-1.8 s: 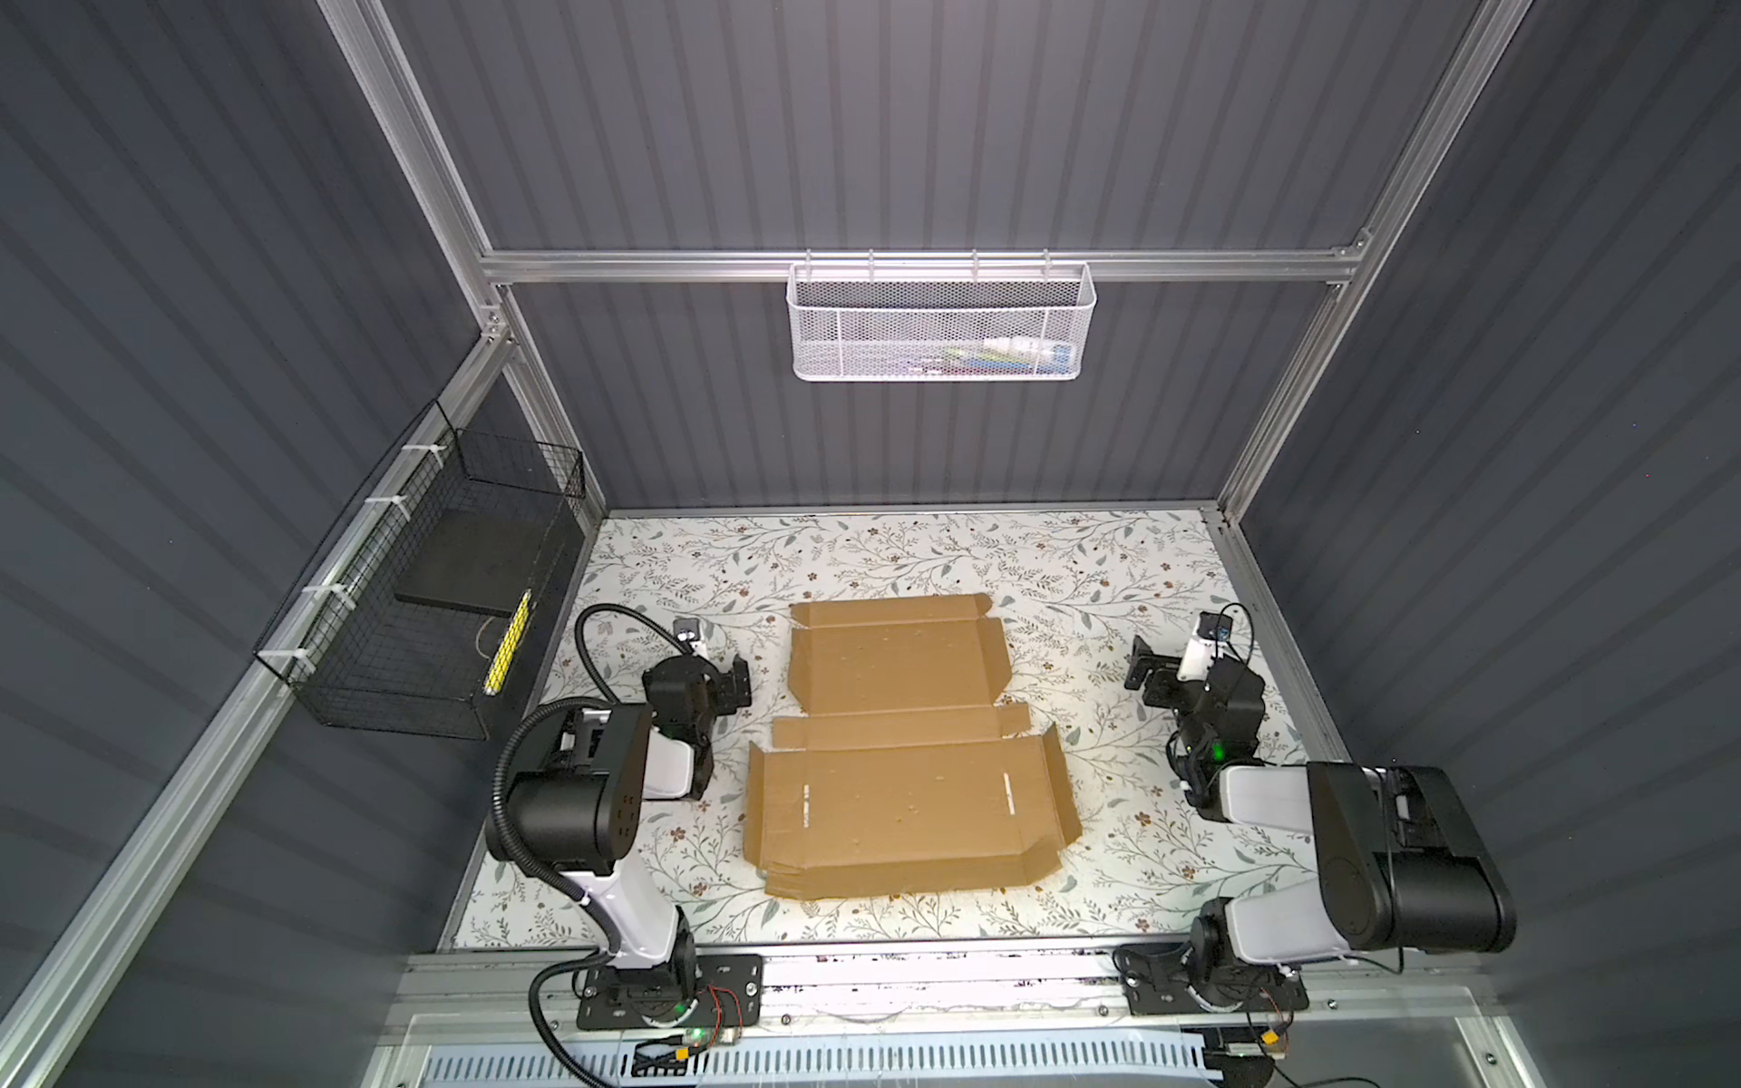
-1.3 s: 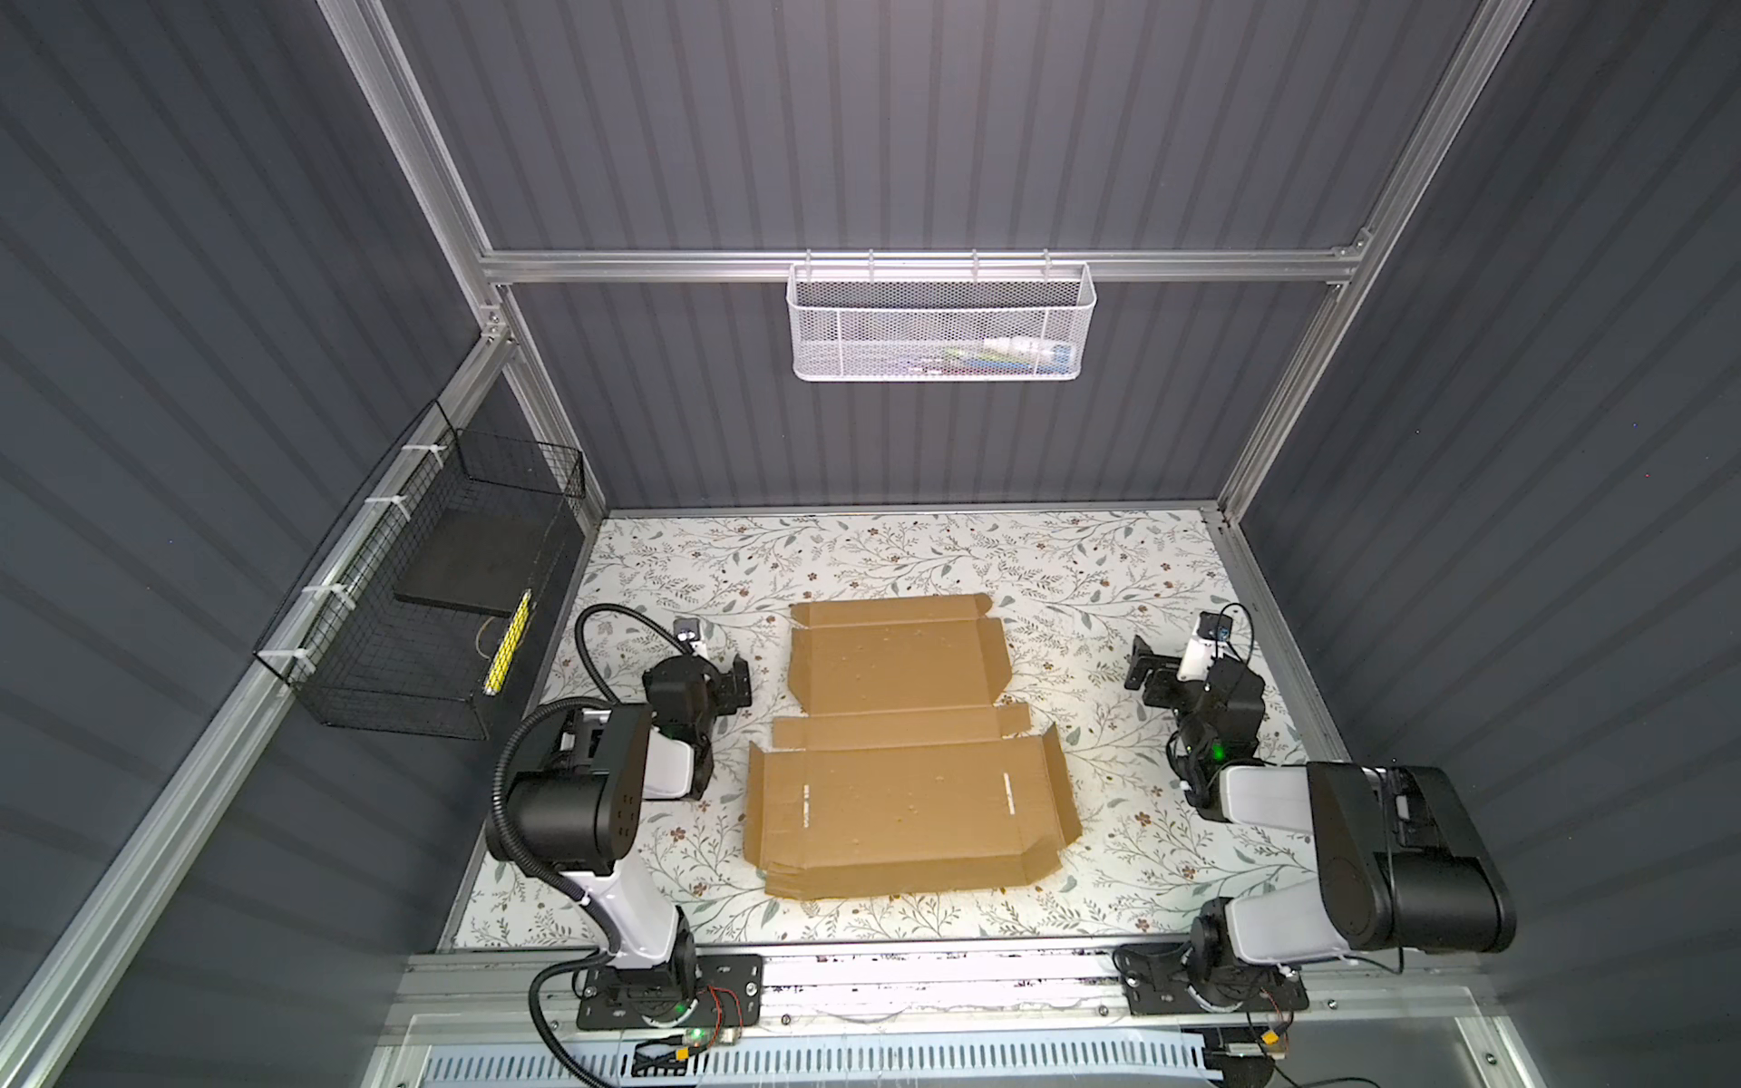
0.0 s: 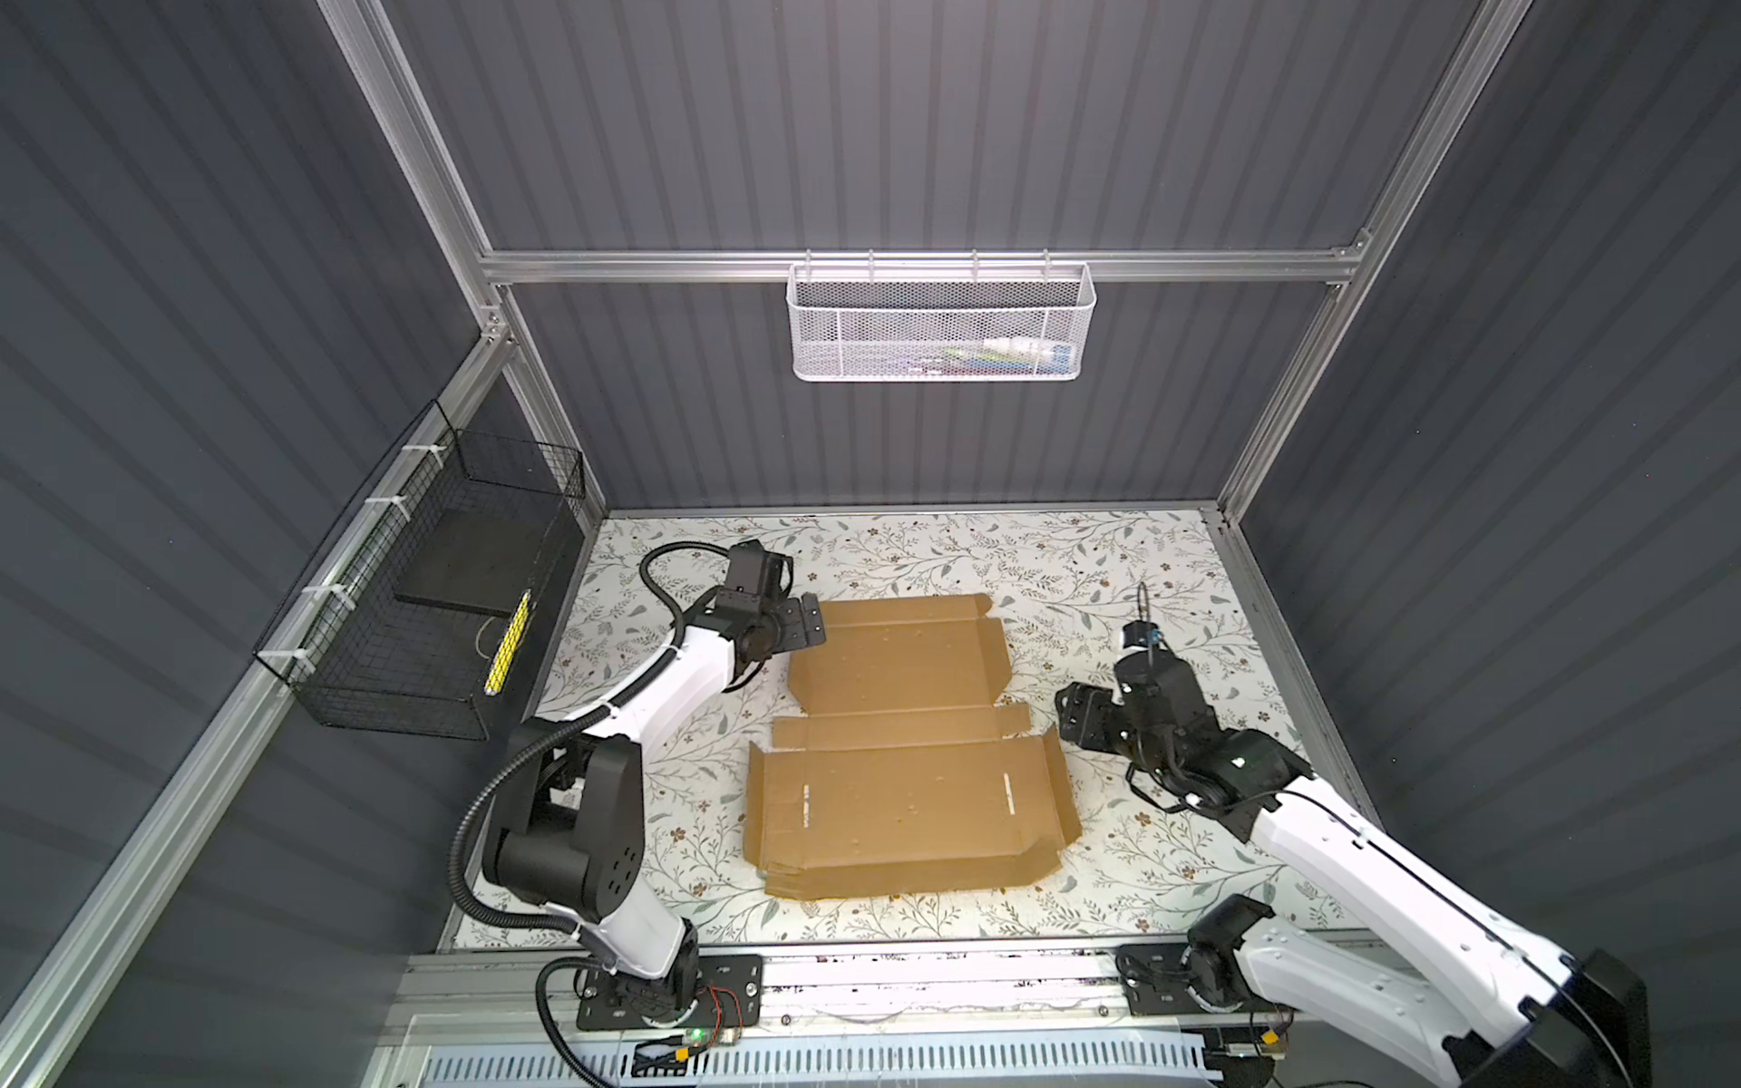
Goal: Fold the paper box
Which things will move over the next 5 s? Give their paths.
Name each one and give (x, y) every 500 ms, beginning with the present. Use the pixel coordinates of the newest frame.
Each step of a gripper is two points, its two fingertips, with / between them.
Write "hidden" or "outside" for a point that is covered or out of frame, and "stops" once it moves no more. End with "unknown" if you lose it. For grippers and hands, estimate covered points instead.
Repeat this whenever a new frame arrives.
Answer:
brown cardboard box: (906, 753) (906, 753) (906, 753) (906, 751) (902, 746) (906, 749) (921, 748) (927, 736) (924, 731) (916, 719) (906, 703)
robot's left gripper: (751, 631)/(813, 618) (839, 636)/(861, 635) (851, 651)/(852, 651) (839, 662)/(839, 662) (823, 656)/(823, 656) (811, 671)/(812, 671) (817, 703)/(818, 703) (833, 682)/(834, 682) (840, 639)/(840, 639) (836, 660)/(837, 660) (821, 672)/(822, 672)
robot's right gripper: (1060, 694)/(1110, 701) (972, 754)/(973, 754) (915, 783)/(915, 783) (901, 790)/(902, 790) (918, 788)/(918, 788) (964, 742)/(964, 742) (965, 697)/(966, 697) (973, 657)/(975, 657) (969, 778)/(971, 778) (960, 811)/(961, 811) (956, 779)/(956, 779)

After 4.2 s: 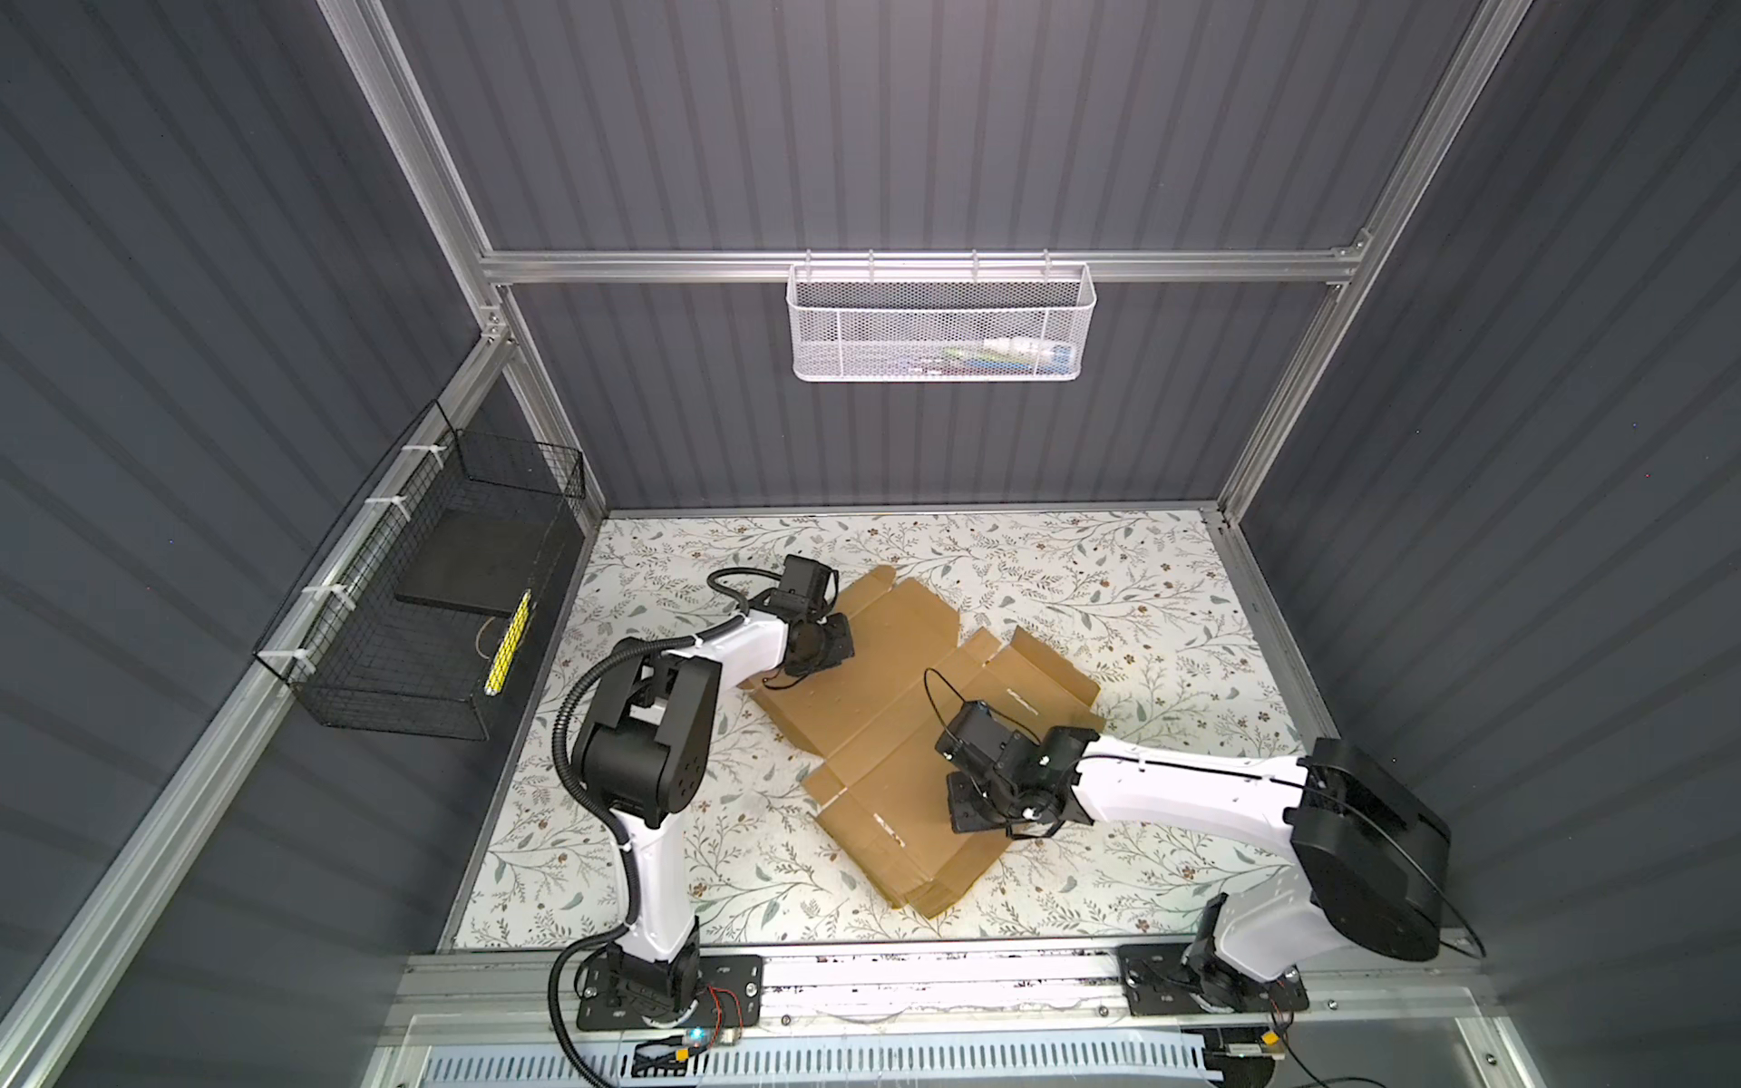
brown cardboard box: (922, 729) (912, 713) (902, 697) (899, 685) (898, 677) (898, 677) (898, 677) (898, 682) (888, 683) (877, 684) (865, 685)
robot's left gripper: (840, 651)/(840, 651) (831, 661)/(832, 661) (818, 682)/(819, 681) (826, 705)/(827, 705) (840, 723)/(841, 722) (826, 651)/(827, 651) (807, 672)/(807, 672) (805, 687)/(806, 686) (804, 708)/(804, 708) (829, 737)/(830, 737) (857, 759)/(858, 759)
robot's right gripper: (961, 802)/(962, 802) (959, 803)/(959, 803) (963, 757)/(964, 757) (986, 702)/(987, 702) (1006, 676)/(1007, 676) (1009, 706)/(1014, 705) (1000, 751)/(1003, 751) (1006, 800)/(1009, 800) (1003, 790)/(1005, 790) (1022, 734)/(1023, 734) (1030, 686)/(1032, 686)

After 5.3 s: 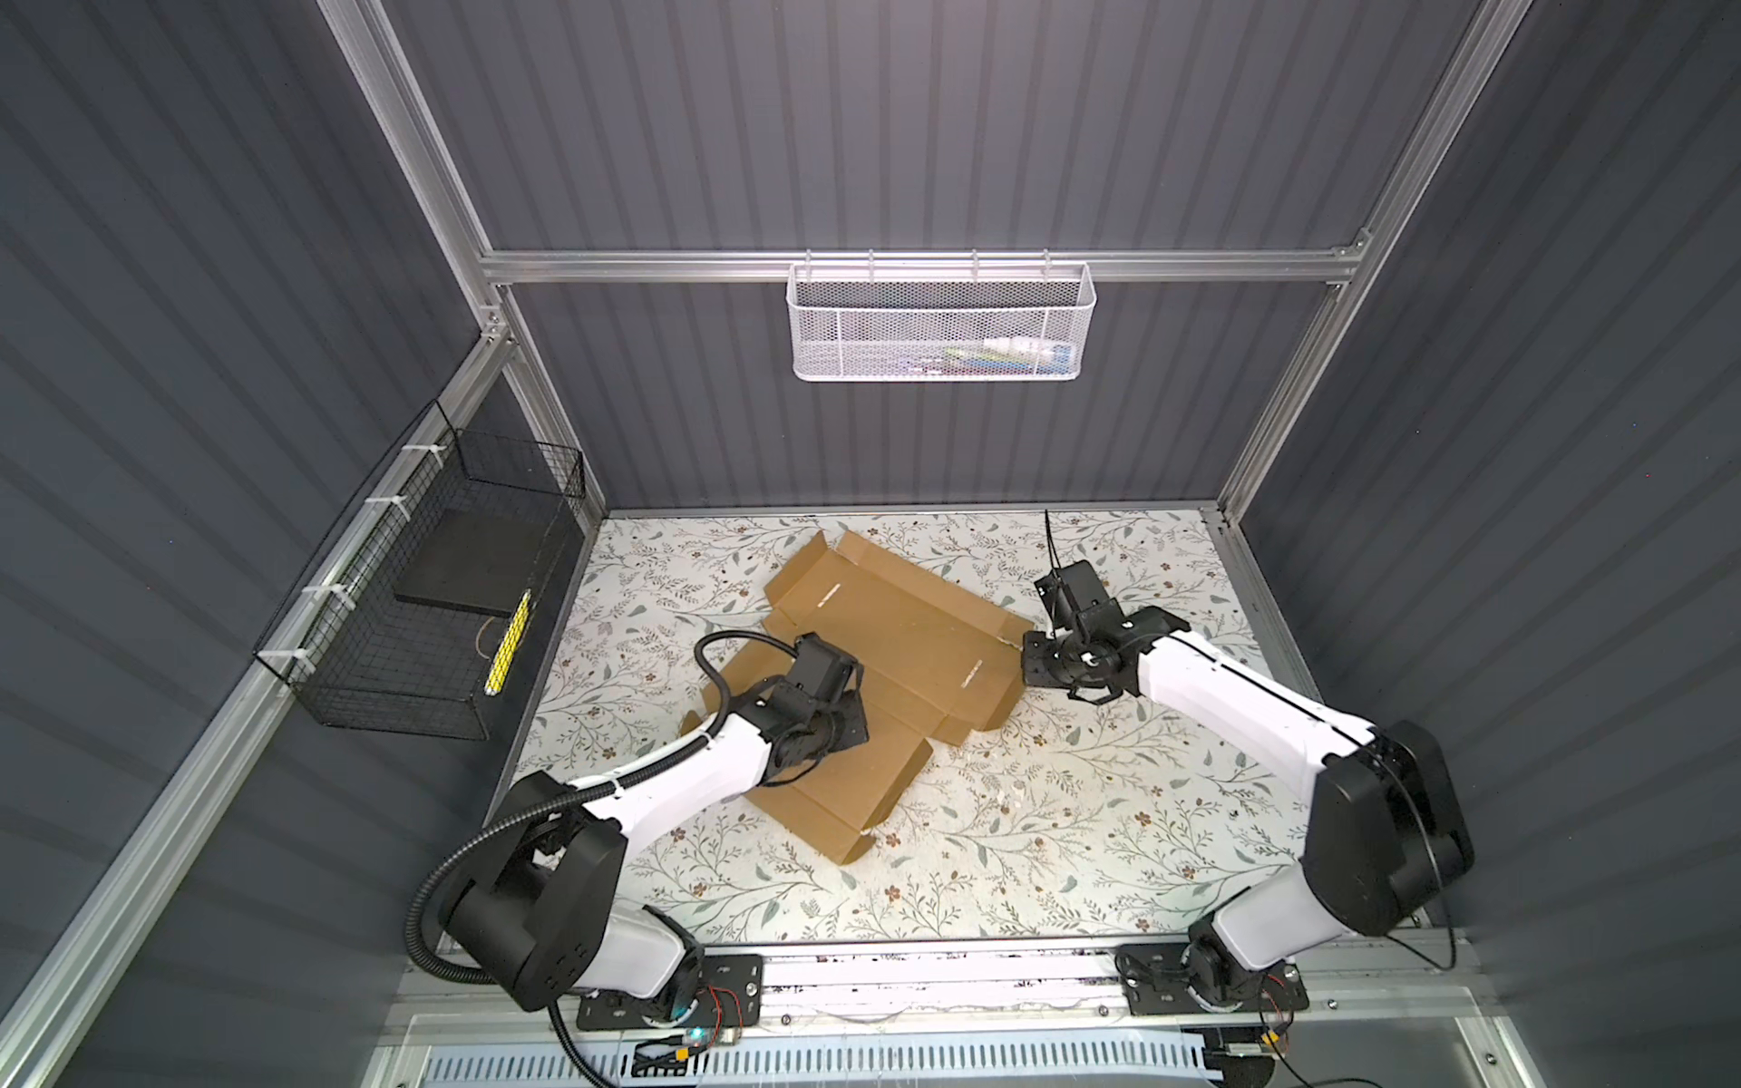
robot's left gripper: (848, 723)/(849, 723) (788, 691)/(789, 691) (761, 703)/(762, 702) (763, 724)/(763, 724) (799, 741)/(800, 741) (827, 770)/(828, 770) (821, 754)/(822, 754) (781, 640)/(786, 639) (732, 619)/(754, 614) (734, 596)/(756, 593) (722, 600)/(751, 598)
robot's right gripper: (1035, 663)/(1039, 663) (953, 714)/(959, 713) (881, 749)/(887, 748) (892, 776)/(898, 775) (924, 778)/(929, 776) (960, 746)/(965, 745) (979, 739)/(992, 737) (971, 705)/(994, 702) (965, 694)/(989, 691) stops

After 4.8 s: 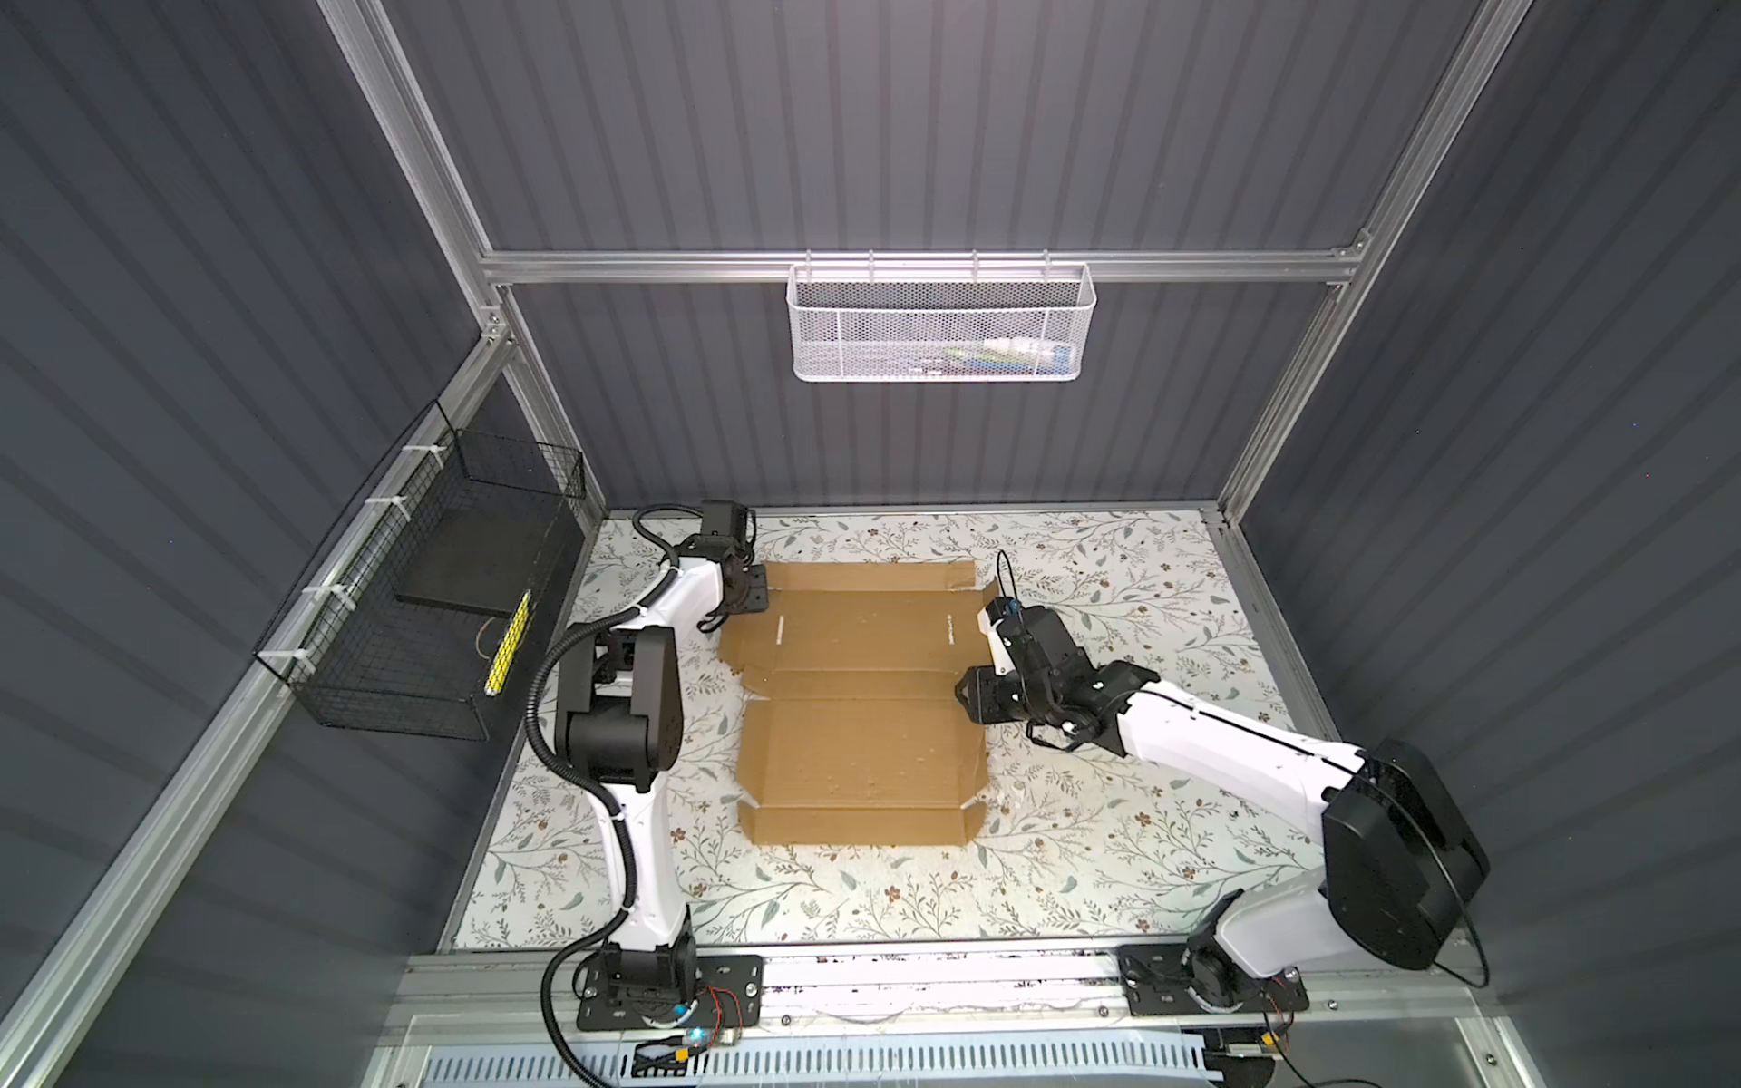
brown cardboard box: (865, 699) (865, 699) (865, 699) (867, 698) (872, 697) (878, 699) (885, 701) (894, 705) stops
robot's left gripper: (726, 598)/(753, 596) (720, 602)/(748, 600) (731, 616)/(750, 615) (740, 621)/(746, 621) (750, 625)/(750, 625) (756, 630)/(757, 630) (750, 635)/(751, 635) (762, 633)/(763, 633) stops
robot's right gripper: (957, 687)/(981, 685) (953, 690)/(976, 688) (952, 692)/(975, 690) (951, 692)/(974, 690) (945, 693)/(971, 693) (940, 698)/(968, 701) (928, 674)/(957, 682) (923, 647)/(953, 667) (923, 619)/(948, 649) (928, 562)/(944, 600) (929, 536)/(941, 576)

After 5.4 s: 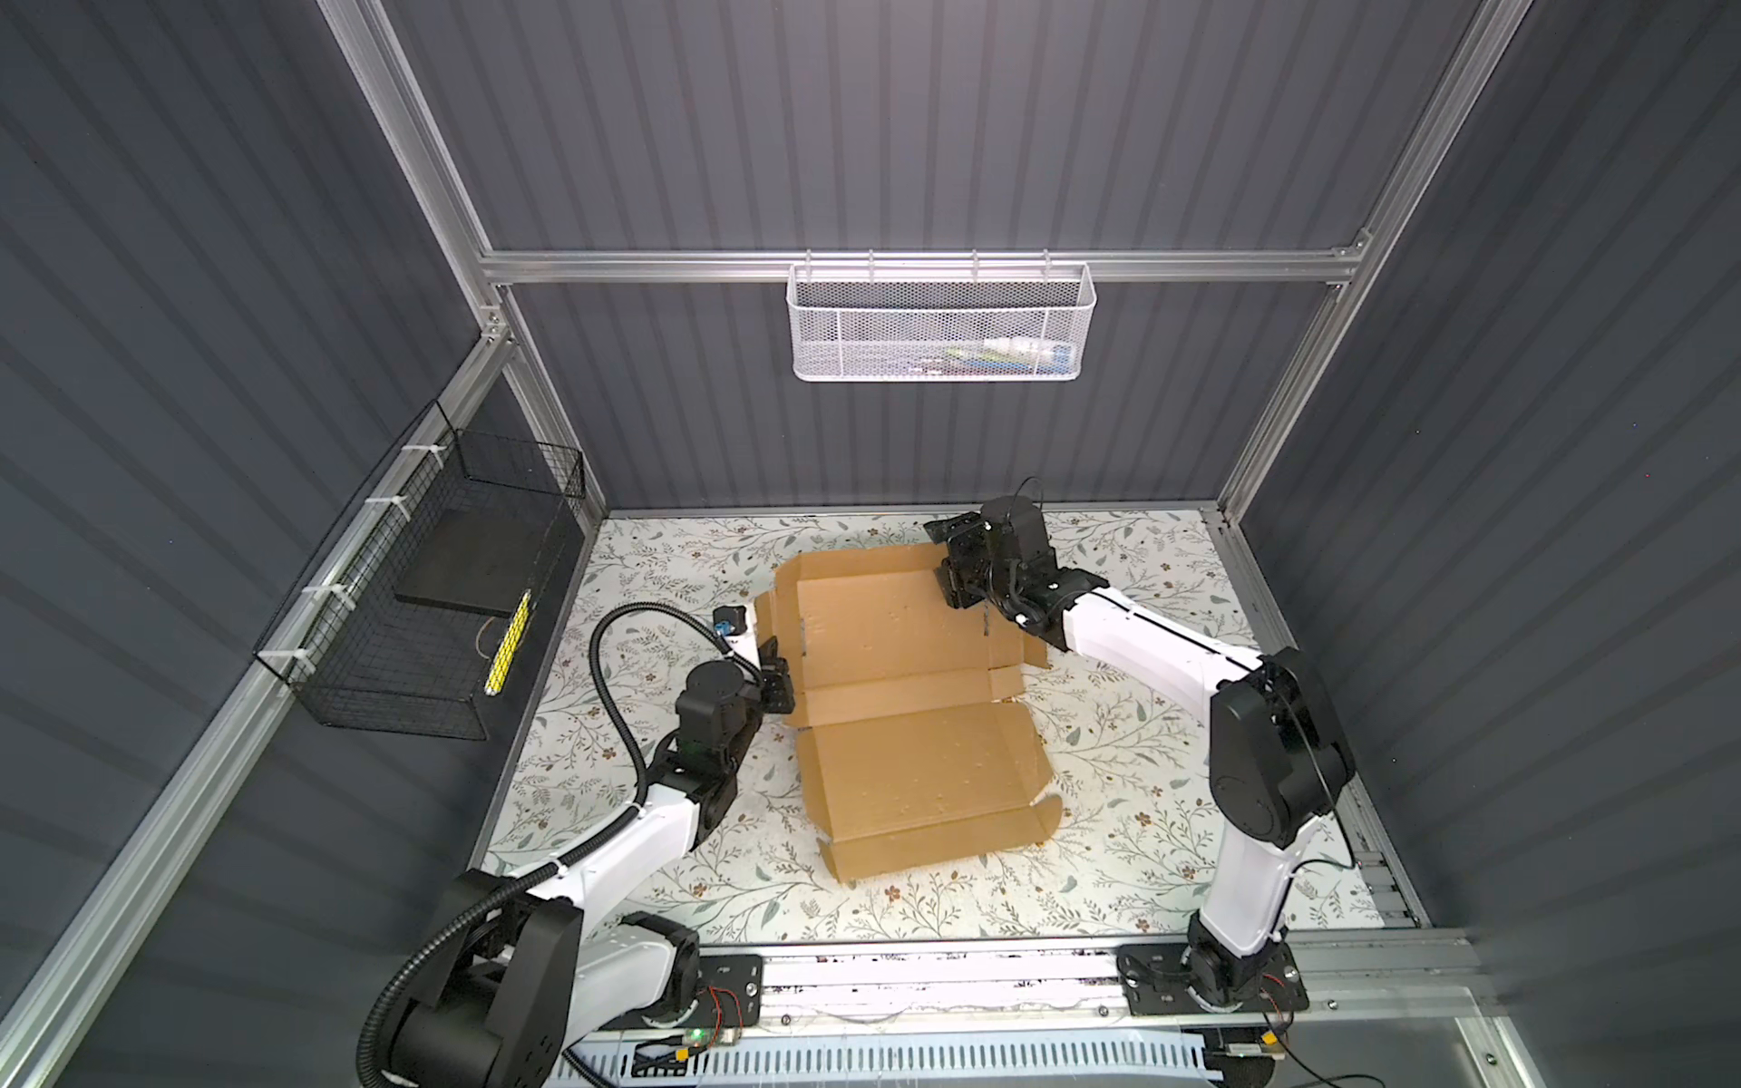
robot's left gripper: (774, 640)/(775, 640) (777, 638)/(778, 638) (777, 638)/(778, 638) (783, 642)/(784, 642) (788, 642)/(789, 642) (791, 640)/(793, 640) (792, 639)/(793, 639) (783, 650)/(790, 650) (768, 666)/(792, 666) (755, 674)/(785, 674) (740, 681)/(780, 680)
robot's right gripper: (928, 523)/(938, 564) (927, 530)/(936, 567) (928, 542)/(934, 570) (931, 559)/(936, 582) (930, 557)/(933, 572) (928, 558)/(929, 569) (926, 558)/(927, 561) (923, 565)/(924, 566) (919, 571)/(919, 572) (906, 578)/(906, 579) (902, 576)/(902, 577)

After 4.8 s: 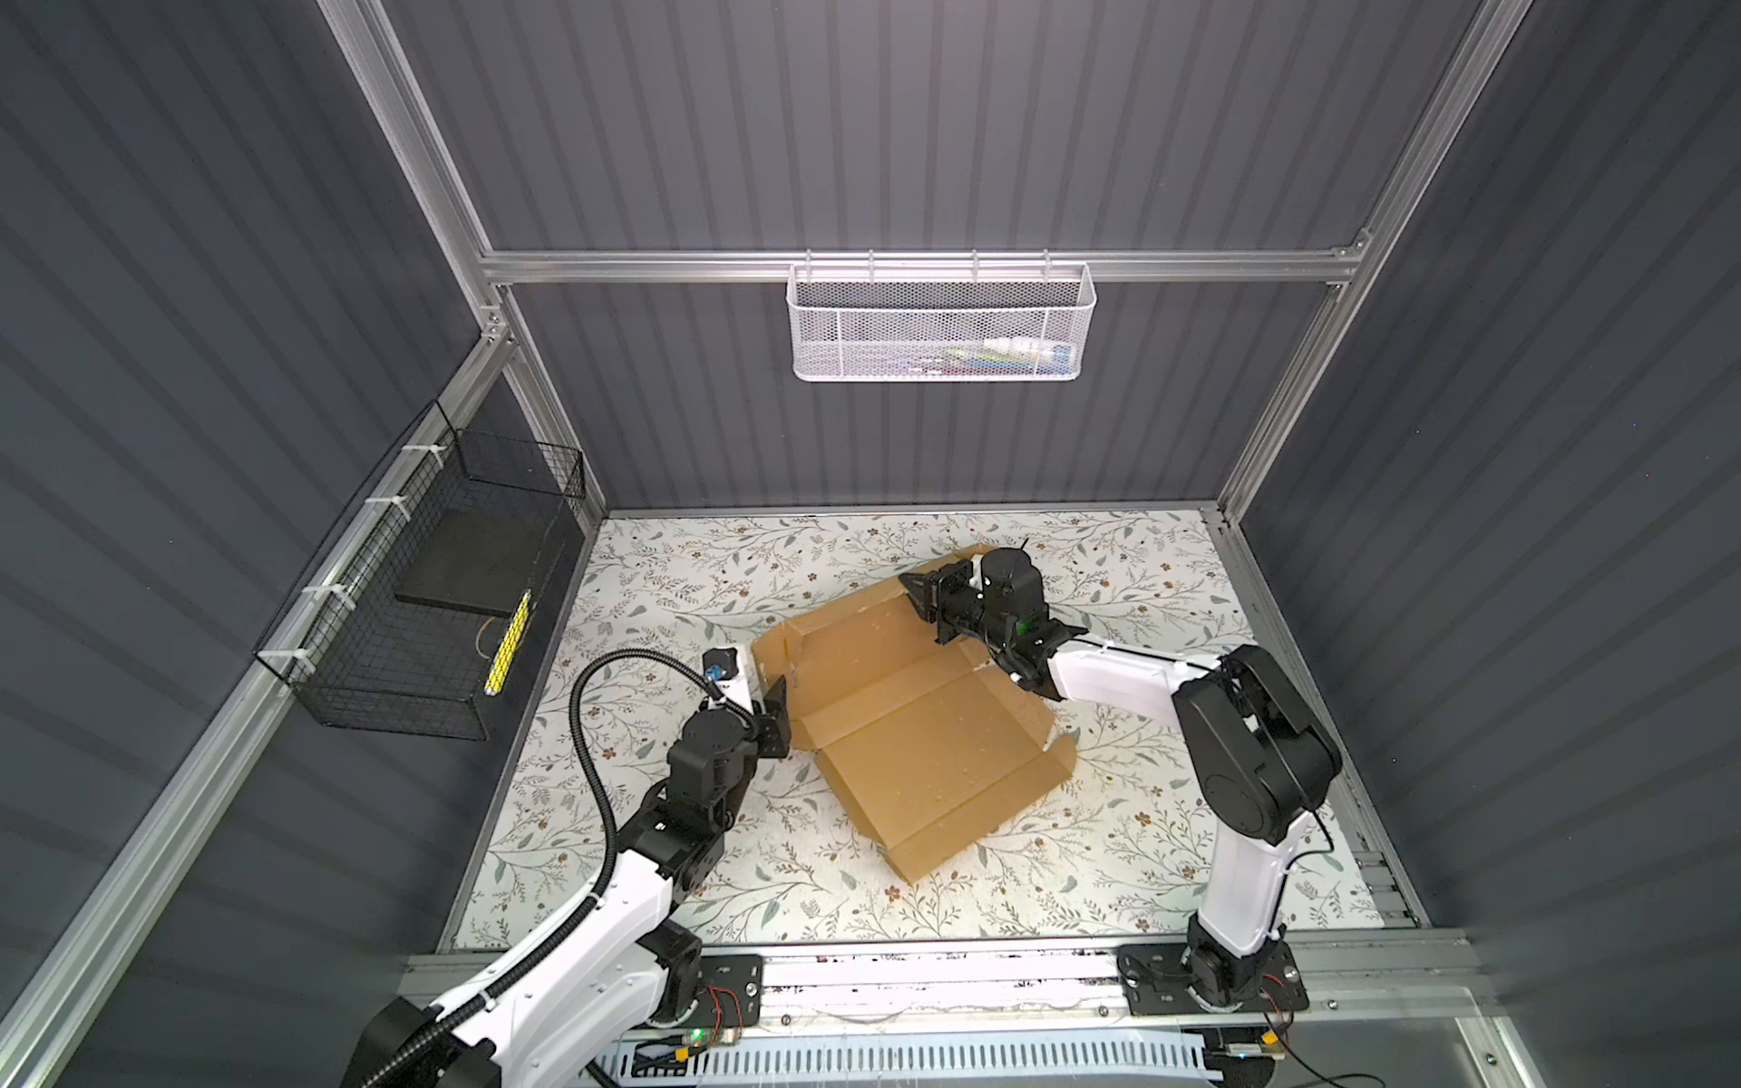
robot's left gripper: (747, 680)/(783, 680) (735, 676)/(784, 676) (739, 662)/(796, 666) (732, 665)/(785, 665) (730, 704)/(774, 700) (716, 725)/(760, 718) (711, 735)/(751, 728) (751, 737)/(782, 733) (768, 726)/(796, 723) stops

